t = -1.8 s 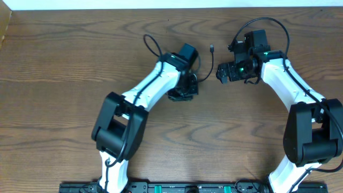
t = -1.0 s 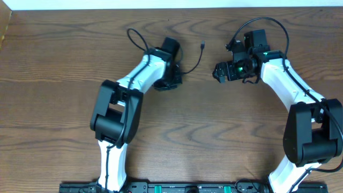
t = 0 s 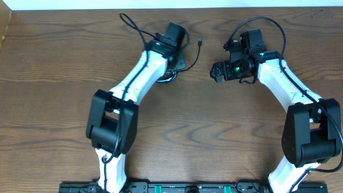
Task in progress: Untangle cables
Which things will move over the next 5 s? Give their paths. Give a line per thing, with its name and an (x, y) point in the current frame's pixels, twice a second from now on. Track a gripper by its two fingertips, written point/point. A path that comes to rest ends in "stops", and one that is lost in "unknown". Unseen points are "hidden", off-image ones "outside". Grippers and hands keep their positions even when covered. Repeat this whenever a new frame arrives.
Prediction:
black cable: (169, 68) (168, 66) (172, 66) (185, 74) (196, 80) (194, 75) (193, 75) (193, 75) (192, 75) (192, 78) (194, 83)
white cable: (166, 72) (166, 71) hidden hidden hidden (189, 75) (188, 75) (187, 75) (188, 76) (189, 80) (188, 84)
robot's left gripper: (171, 65)/(176, 64) (169, 66)/(174, 65) (173, 71)/(177, 70) (189, 82)/(191, 83) (191, 86)/(194, 87) (176, 78)/(180, 77) (180, 80)/(184, 79) (181, 81)/(184, 80) (180, 82)/(183, 81) (178, 84)/(182, 84) (176, 85)/(180, 85)
robot's right gripper: (211, 74)/(232, 71) (211, 74)/(233, 71) (211, 74)/(233, 71) (211, 74)/(233, 71) (207, 71)/(222, 71) (193, 76)/(209, 76) (191, 77)/(204, 78) (188, 78)/(201, 79) (195, 77)/(197, 77) (200, 83)/(202, 83) (196, 86)/(201, 87)

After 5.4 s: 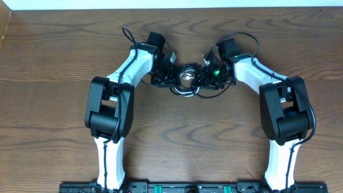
black cable: (192, 83) (186, 81) (185, 80) (185, 79) (185, 81) (185, 81) (186, 80) stops
robot's left gripper: (176, 85)/(180, 84) (180, 88)/(183, 87) (185, 88)/(188, 85) (185, 84)/(188, 82) (186, 82)/(188, 81) (187, 76)/(187, 76) (181, 83)/(185, 77) (185, 87)/(191, 80) (192, 83)/(193, 82) (192, 79)/(192, 78) (191, 81)/(192, 79)
robot's right gripper: (193, 84)/(199, 86) (192, 85)/(192, 85) (191, 82)/(191, 82) (191, 81)/(191, 81) (191, 81)/(191, 81) (192, 81)/(192, 81) (192, 81)/(192, 81) (193, 81)/(193, 81) (194, 81)/(194, 81) stops

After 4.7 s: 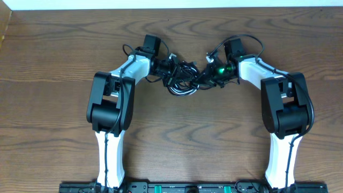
robot's left gripper: (193, 77)/(193, 77) (188, 85)/(192, 80) (191, 88)/(197, 81) (194, 83)/(194, 82) (192, 79)/(192, 79) (194, 67)/(194, 66) (160, 79)/(161, 77) (173, 74)/(175, 73) (192, 83)/(198, 80) (182, 83)/(187, 79) (186, 82)/(192, 75)

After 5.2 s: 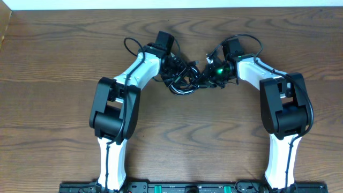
robot's left gripper: (188, 83)/(194, 77) (191, 84)/(196, 79) (192, 81)/(192, 80) (197, 75)/(198, 75) (203, 73)/(203, 73) (189, 81)/(192, 77) (191, 81)/(195, 78) (193, 79)/(195, 76) (189, 77)/(193, 72) (193, 81)/(197, 77) (194, 79)/(194, 79)

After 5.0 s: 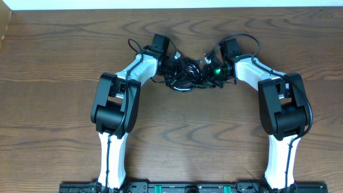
robot's left gripper: (194, 79)/(194, 79) (192, 77)/(192, 77) (192, 74)/(192, 73) (187, 68)/(187, 68) (190, 66)/(191, 65) (182, 82)/(184, 81) (188, 81)/(190, 79) (186, 81)/(191, 79) (188, 79)/(193, 77) (188, 78)/(192, 77) (190, 77)/(195, 75)

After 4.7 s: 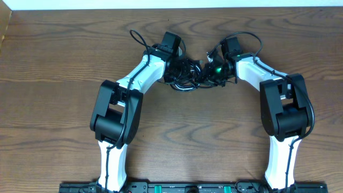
black cable: (189, 76) (189, 76) (189, 76) (189, 76) (191, 75) (190, 74) (190, 76) (188, 78) (185, 77) (182, 74) (180, 72)
white cable: (186, 76) (186, 77) (186, 77) (186, 77) (187, 76) (186, 74) (185, 77) (184, 81) (181, 80) (178, 77) (176, 75)
robot's left gripper: (187, 78)/(191, 77) (190, 79)/(194, 78) (194, 77)/(195, 77) (196, 76)/(197, 76) (194, 71)/(194, 70) (185, 66)/(185, 65) (194, 70)/(194, 70) (197, 72)/(197, 72) (193, 70)/(193, 69) stops
robot's right gripper: (197, 81)/(199, 82) (197, 81)/(199, 82) (197, 81)/(199, 82) (197, 81)/(199, 82) (197, 81)/(198, 81) (197, 81)/(199, 82) (197, 77)/(203, 79) (193, 80)/(199, 80) (195, 78)/(201, 77) (187, 84)/(193, 81) (187, 82)/(192, 80)

